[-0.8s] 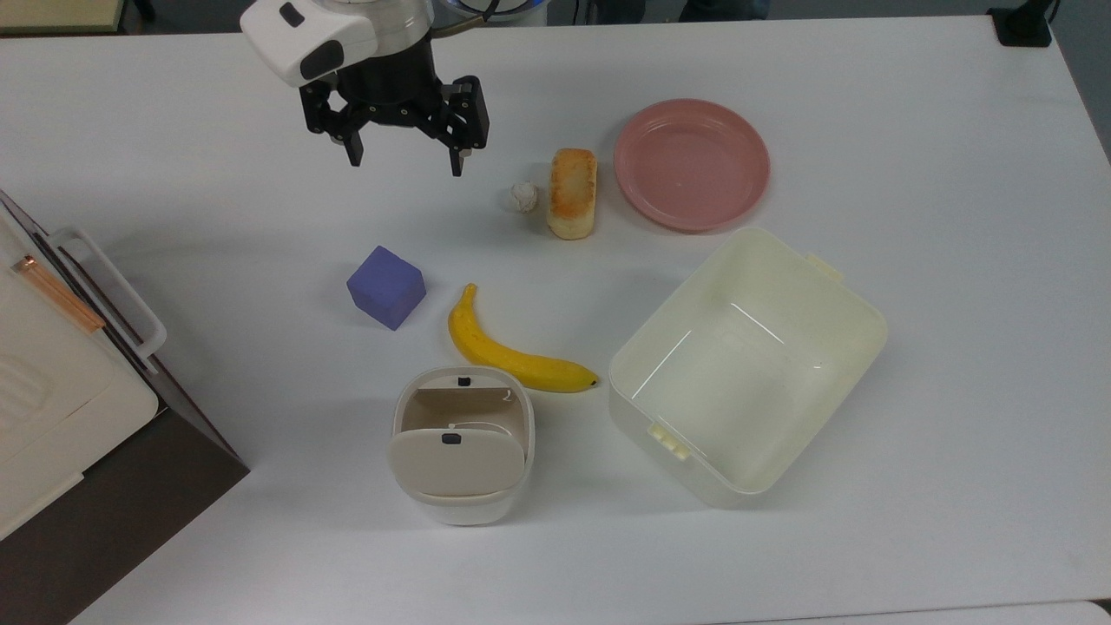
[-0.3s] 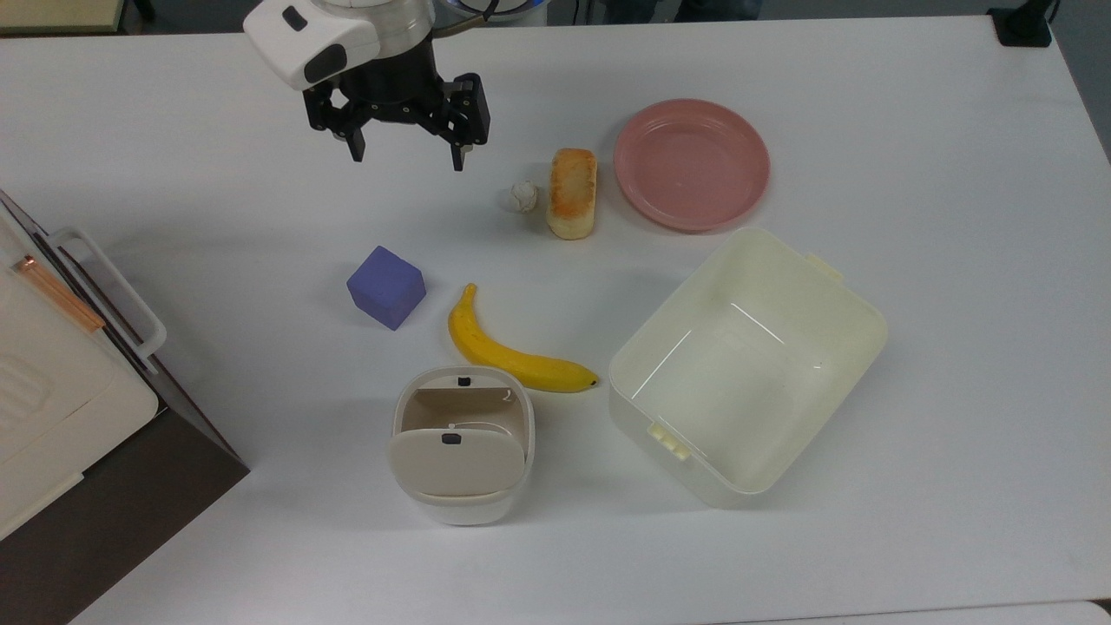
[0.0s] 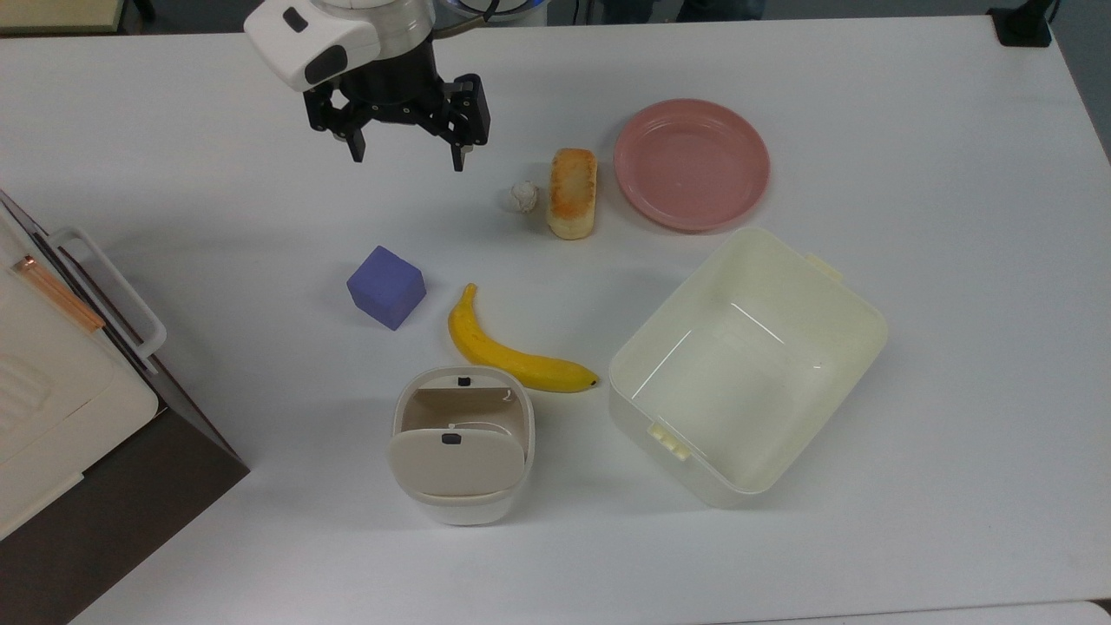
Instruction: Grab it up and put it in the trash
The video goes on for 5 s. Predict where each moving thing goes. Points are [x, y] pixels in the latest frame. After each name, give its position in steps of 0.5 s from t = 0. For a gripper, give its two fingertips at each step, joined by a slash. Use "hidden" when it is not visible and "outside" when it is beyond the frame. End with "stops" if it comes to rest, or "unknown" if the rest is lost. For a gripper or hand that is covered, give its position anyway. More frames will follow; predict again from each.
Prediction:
crumpled white paper ball: [523, 196] [523, 196] [523, 196] [523, 196] [523, 196] [523, 196] hidden [522, 257] [502, 350] hidden hidden
gripper: [365, 155]/[455, 163] [379, 158]/[467, 164] [462, 177]/[536, 174] [482, 179]/[548, 175] [486, 181]/[546, 177] [493, 194]/[544, 190] [509, 196]/[527, 195] [513, 232]/[535, 230] [501, 366]/[526, 365] [411, 384]/[482, 391] [392, 289]/[485, 307]

